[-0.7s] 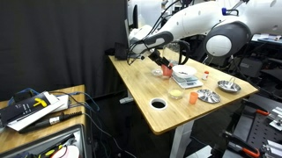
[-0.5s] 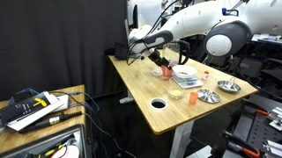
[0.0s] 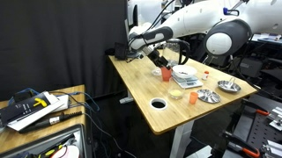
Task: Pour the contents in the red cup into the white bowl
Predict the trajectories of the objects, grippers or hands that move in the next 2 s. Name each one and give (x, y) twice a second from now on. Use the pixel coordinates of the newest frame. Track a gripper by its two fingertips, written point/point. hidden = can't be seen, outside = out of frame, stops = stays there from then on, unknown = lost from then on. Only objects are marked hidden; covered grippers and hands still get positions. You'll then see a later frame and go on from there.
gripper: (164, 70)/(170, 69) (163, 70)/(169, 70) (163, 70)/(169, 70) (159, 68)/(165, 67) (155, 63)/(161, 63)

